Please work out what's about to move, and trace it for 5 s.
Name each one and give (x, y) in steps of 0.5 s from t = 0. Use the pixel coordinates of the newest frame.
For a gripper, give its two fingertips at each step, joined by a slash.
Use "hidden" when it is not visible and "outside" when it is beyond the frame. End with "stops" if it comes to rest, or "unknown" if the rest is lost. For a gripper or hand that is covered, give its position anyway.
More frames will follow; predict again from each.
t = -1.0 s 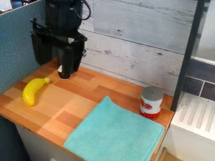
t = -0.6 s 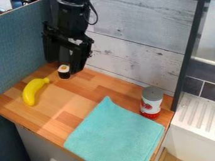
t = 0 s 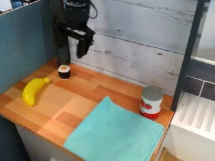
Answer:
toy sushi roll: (64, 72) (64, 72) (64, 72) (64, 72) (64, 72) (64, 72) (64, 72) (64, 58) (96, 59) (114, 75) (124, 86)
black robot gripper: (59, 47)/(80, 57) (54, 50)/(72, 58) (46, 56)/(64, 65) (51, 64)/(69, 70) (52, 72)/(70, 77) (54, 74)/(69, 79) (56, 74)/(67, 78) (55, 60)/(67, 65) (86, 62)/(100, 67) (104, 76)/(117, 82) (114, 86)/(126, 92)

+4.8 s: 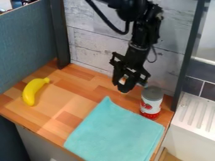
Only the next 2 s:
toy sushi roll: (125, 85) (123, 88) (121, 91) stops
black robot gripper: (115, 84)/(127, 91) (113, 88)/(125, 94) (111, 92)/(123, 97) (107, 81)/(124, 90) (89, 62)/(109, 73)

